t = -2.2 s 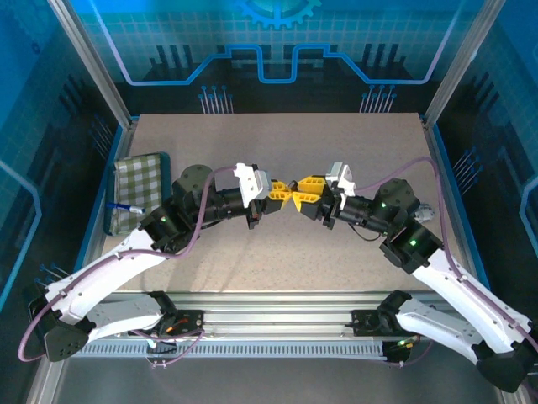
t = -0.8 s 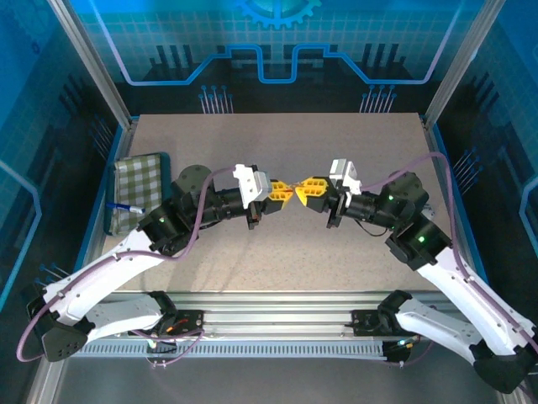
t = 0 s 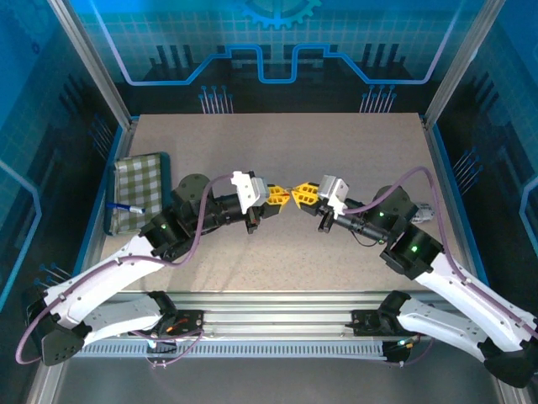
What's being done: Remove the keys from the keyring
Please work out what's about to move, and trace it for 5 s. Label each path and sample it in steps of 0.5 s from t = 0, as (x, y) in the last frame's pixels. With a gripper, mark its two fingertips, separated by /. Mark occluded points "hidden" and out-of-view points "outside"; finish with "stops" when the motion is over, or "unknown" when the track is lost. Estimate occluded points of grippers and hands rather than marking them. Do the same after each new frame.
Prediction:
keyring with key and red tag: (287, 192) (286, 191) (284, 192) (282, 193) (280, 192) (280, 188) (279, 184) (278, 180) (277, 176) (277, 177) (278, 181)
robot's left gripper: (288, 195)/(288, 196) (288, 193)/(288, 194) (286, 195)/(286, 195) (283, 196)/(283, 196) (280, 194)/(281, 195) (280, 190)/(280, 190) (280, 185)/(280, 185) (282, 184)/(282, 184) (281, 180)/(281, 180) (282, 179)/(282, 179) (285, 191)/(286, 191)
robot's right gripper: (295, 190)/(295, 190) (296, 191)/(296, 191) (293, 197)/(293, 197) (288, 196)/(288, 196) (288, 197)/(288, 197) (287, 200)/(287, 200) (289, 189)/(289, 189) (291, 186)/(291, 186) (287, 182)/(287, 182) (285, 176)/(285, 176) (286, 184)/(286, 184)

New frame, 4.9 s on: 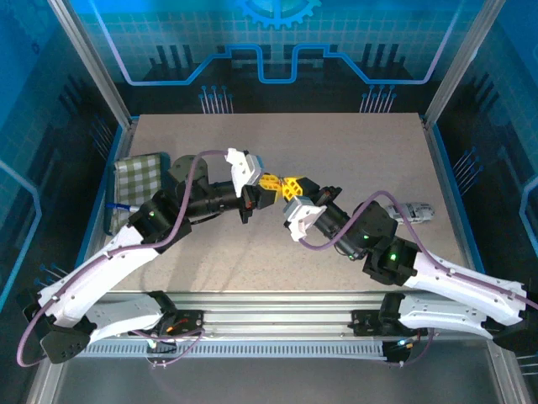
keyring with key and red tag: (277, 179) (278, 188) (279, 189) (279, 189) (278, 185) (278, 187) (281, 189) (283, 191) (287, 187) stops
robot's left gripper: (285, 187)/(285, 187) (285, 196)/(285, 196) (283, 196)/(283, 196) (282, 194)/(282, 194) (282, 188)/(283, 194) (281, 186)/(284, 199) (270, 177)/(279, 199) (276, 155)/(279, 162) (283, 166)/(283, 172) (287, 170)/(287, 176) (289, 175)/(289, 179)
robot's right gripper: (285, 180)/(285, 180) (287, 190)/(287, 190) (289, 191)/(289, 191) (286, 189)/(286, 189) (288, 181)/(288, 181) (289, 179)/(289, 179) (298, 175)/(298, 175) (295, 181)/(295, 181) (298, 177)/(298, 177) stops

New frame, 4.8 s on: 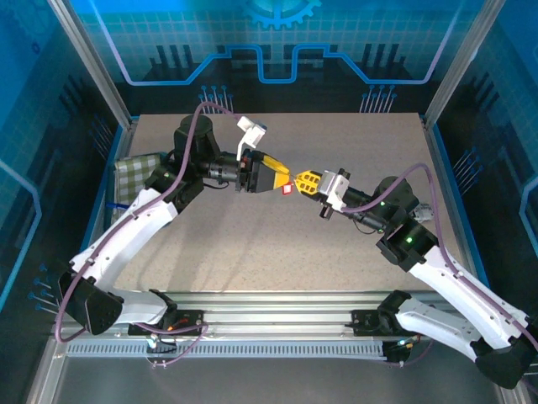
keyring with key and red tag: (288, 187) (292, 186) (294, 184) (288, 181) (284, 183) (297, 172) (295, 173) (289, 189) stops
robot's left gripper: (289, 174)/(288, 178) (289, 177)/(289, 177) (291, 174)/(291, 174) (291, 167)/(291, 167) (287, 165)/(286, 168) (268, 160)/(270, 171) (266, 167)/(272, 192) (276, 171)/(280, 198) (288, 174)/(290, 192) (285, 183)/(285, 198) (289, 189)/(288, 200)
robot's right gripper: (297, 177)/(297, 177) (297, 177)/(297, 177) (301, 179)/(301, 179) (296, 184)/(296, 184) (293, 182)/(293, 182) (301, 175)/(301, 175) (303, 172)/(303, 172) (298, 188)/(298, 188) (296, 188)/(296, 188) stops

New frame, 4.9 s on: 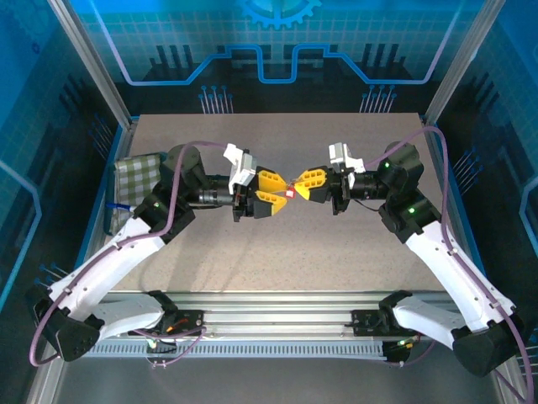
keyring with key and red tag: (291, 190) (293, 187) (293, 195) (293, 196) (292, 194) (292, 191) (291, 189) (291, 187) (289, 186) (287, 182) (284, 177)
robot's left gripper: (287, 187)/(287, 200) (292, 186)/(293, 198) (269, 160)/(273, 174) (281, 164)/(279, 180) (292, 173)/(289, 188) (297, 170)/(293, 184) (292, 169)/(287, 184) (296, 169)/(290, 180) (292, 173)/(290, 175) (290, 171)/(290, 171) (287, 166)/(287, 166)

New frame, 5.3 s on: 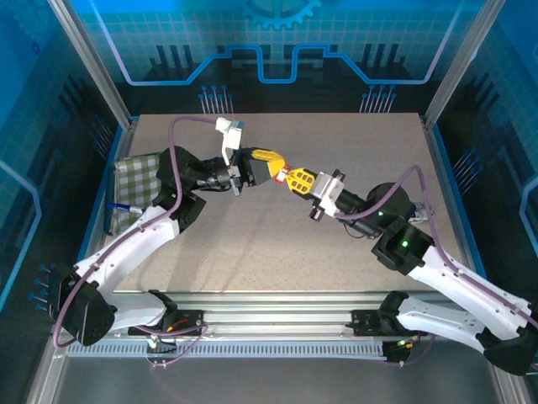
keyring with key and red tag: (282, 173) (277, 160) (281, 166) (285, 172) (288, 179) (288, 184) (288, 183) (288, 178) (288, 178) (288, 176) (278, 173)
robot's left gripper: (284, 161)/(284, 161) (279, 149)/(279, 149) (279, 148)/(279, 151) (271, 150)/(272, 160) (281, 155)/(274, 166) (294, 159)/(282, 164) (298, 168)/(289, 170) (293, 166)/(289, 167) (290, 164)/(290, 164) (288, 160)/(288, 160) (275, 157)/(275, 157)
robot's right gripper: (288, 175)/(288, 175) (280, 160)/(280, 160) (284, 161)/(284, 161) (295, 172)/(295, 172) (294, 175)/(294, 175) (294, 177)/(294, 177) (295, 178)/(295, 178) (297, 176)/(297, 176) (298, 175)/(298, 175) (298, 171)/(298, 171) (291, 172)/(291, 172)

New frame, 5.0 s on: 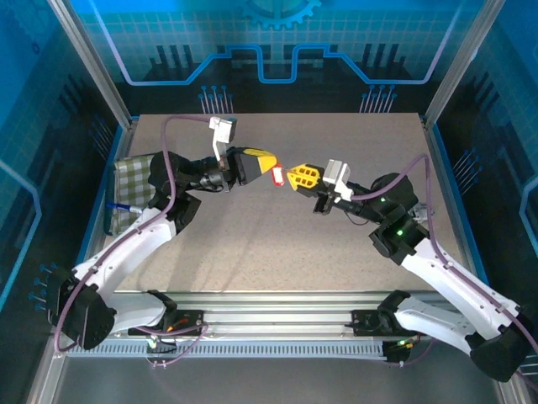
keyring with key and red tag: (278, 173) (273, 168) (268, 161) (266, 153) (267, 146) (267, 148) (275, 148) (284, 148) (292, 147) (293, 161) (286, 165)
robot's left gripper: (275, 157)/(275, 157) (269, 153)/(269, 153) (264, 147)/(264, 147) (264, 145)/(264, 145) (267, 149)/(267, 149) (269, 156)/(269, 156) (267, 157)/(271, 161) (260, 162)/(270, 174) (246, 164)/(261, 179) (266, 146)/(271, 157) (278, 147)/(281, 159)
robot's right gripper: (290, 172)/(290, 172) (281, 171)/(281, 171) (272, 160)/(272, 160) (270, 157)/(270, 157) (274, 150)/(274, 150) (274, 152)/(274, 152) (275, 155)/(275, 155) (279, 154)/(279, 154) (298, 147)/(298, 147) (297, 161)/(297, 161) (291, 164)/(291, 164)

